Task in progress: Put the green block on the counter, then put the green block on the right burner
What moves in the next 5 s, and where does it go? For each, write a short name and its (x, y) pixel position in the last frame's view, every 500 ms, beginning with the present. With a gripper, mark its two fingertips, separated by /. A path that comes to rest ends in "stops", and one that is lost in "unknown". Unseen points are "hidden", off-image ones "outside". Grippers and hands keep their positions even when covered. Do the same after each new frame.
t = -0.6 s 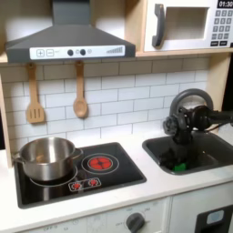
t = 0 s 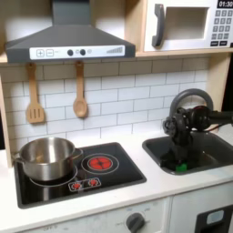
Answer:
green block: (180, 168) (162, 139) (159, 119) (172, 122) (170, 130) (156, 137) (137, 146) (127, 154) (123, 160) (119, 166) (118, 167)
gripper: (170, 177)/(179, 176) (155, 158)/(163, 156) (149, 124)/(157, 121) (163, 129)/(172, 126) (166, 136)/(175, 133) (148, 144)/(157, 140) (129, 151)/(138, 147) (116, 163)/(125, 160) (109, 174)/(118, 170) (107, 177)/(117, 172) (112, 167)/(128, 158)

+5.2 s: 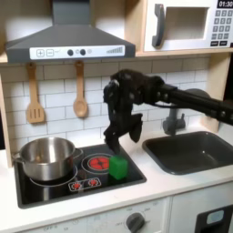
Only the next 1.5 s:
gripper: (114, 153)/(130, 143) (128, 138)/(144, 128) (138, 142)/(156, 133) (138, 142)/(156, 133)

